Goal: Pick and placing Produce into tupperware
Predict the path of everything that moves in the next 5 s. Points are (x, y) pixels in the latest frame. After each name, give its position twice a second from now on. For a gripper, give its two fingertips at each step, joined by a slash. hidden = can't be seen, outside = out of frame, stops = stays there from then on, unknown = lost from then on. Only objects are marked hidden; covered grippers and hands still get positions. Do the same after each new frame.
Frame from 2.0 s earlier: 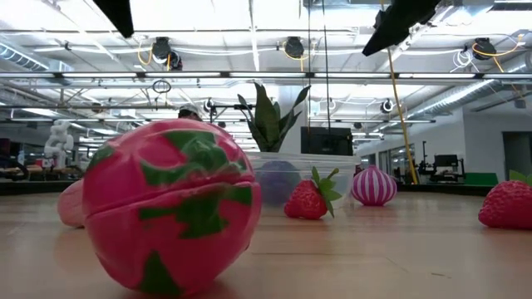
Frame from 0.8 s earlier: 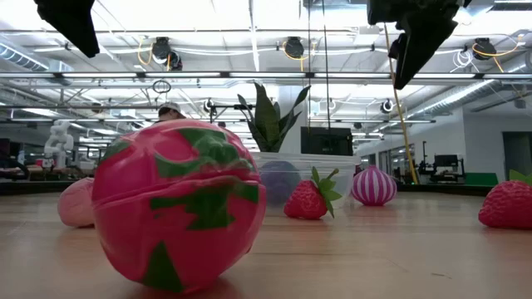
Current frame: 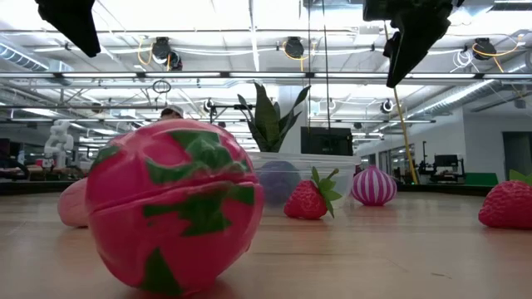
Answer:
robot's right gripper: (396, 88)/(391, 97) (396, 85)/(390, 100) (399, 116)/(389, 128) (385, 137)/(373, 145) (375, 133)/(362, 142) (369, 132)/(357, 140) (362, 132)/(360, 142) (381, 165)/(378, 168) (374, 167)/(370, 175) (371, 188)/(367, 192) (377, 212)/(369, 211)

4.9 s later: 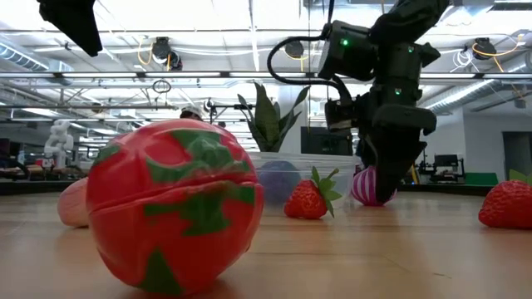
purple striped toy onion: (374, 187) (374, 187) (374, 187) (374, 181) (372, 163) (363, 141) (346, 124) (314, 98) (310, 114) (305, 131) (301, 147)
robot's right gripper: (379, 214)/(371, 213) (366, 208)/(360, 208) (366, 208)/(361, 208) (368, 208)/(364, 208) (369, 190)/(365, 193) (353, 156)/(353, 166) (334, 133)/(333, 146) (301, 103)/(303, 120) (283, 92)/(284, 111) (284, 148)/(284, 156) (292, 165)/(291, 170)

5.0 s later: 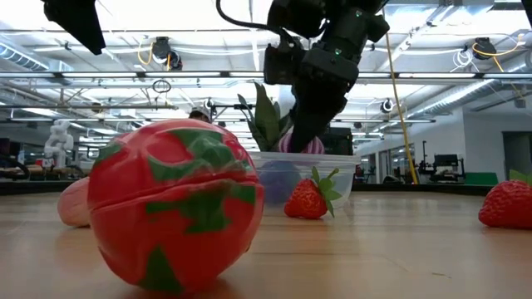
purple striped toy onion: (301, 147) (302, 152) (305, 161) (304, 160) (303, 159) (303, 159) (303, 159) (303, 158) (303, 158) (307, 166) (314, 179)
robot's right gripper: (292, 165)/(291, 170) (297, 174)/(296, 177) stops

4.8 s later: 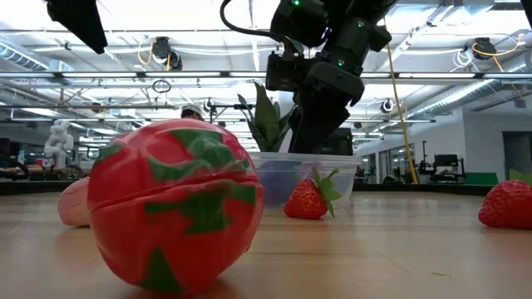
robot's left gripper: (102, 54)/(105, 48) (102, 54)/(105, 48) (103, 54)/(106, 48) (102, 54)/(105, 46) (104, 62)/(103, 56) (97, 70)/(94, 66) (97, 69)/(94, 64) stops
robot's right gripper: (293, 174)/(289, 177) (293, 173)/(289, 177) (284, 141)/(278, 150) (292, 129)/(287, 143) (287, 76)/(281, 95) (373, 45)/(366, 74) (445, 103)/(431, 124) (453, 126)/(443, 147) outside/(513, 137) outside outside/(488, 109)

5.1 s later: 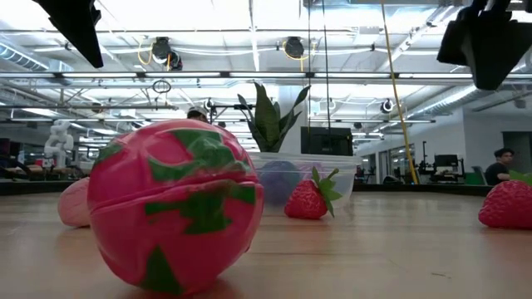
robot's right gripper: outside/(486, 105) (507, 3)/(473, 58) outside/(515, 113) outside/(492, 106) (520, 68)/(471, 104) (498, 117)/(466, 135) (527, 175)/(482, 185) (526, 198)/(481, 204) (529, 217)/(484, 219) (530, 221)/(484, 224) (516, 219)/(475, 223)

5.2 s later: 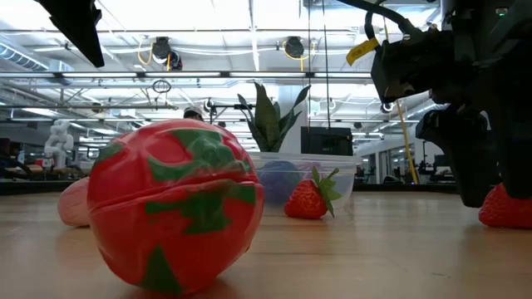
red toy strawberry: (510, 203) (510, 203) (510, 203) (510, 203) (510, 203) (509, 203) (505, 202) (512, 201) (495, 172) (429, 111) (349, 93)
robot's right gripper: (516, 219)/(475, 223) (515, 219)/(476, 223) (525, 221)/(486, 224) (523, 223)/(482, 226) outside/(494, 246) outside/(496, 247) (530, 246)/(501, 244) outside/(509, 241) (520, 222)/(496, 226) (412, 110)/(405, 132) (323, 96)/(323, 113)

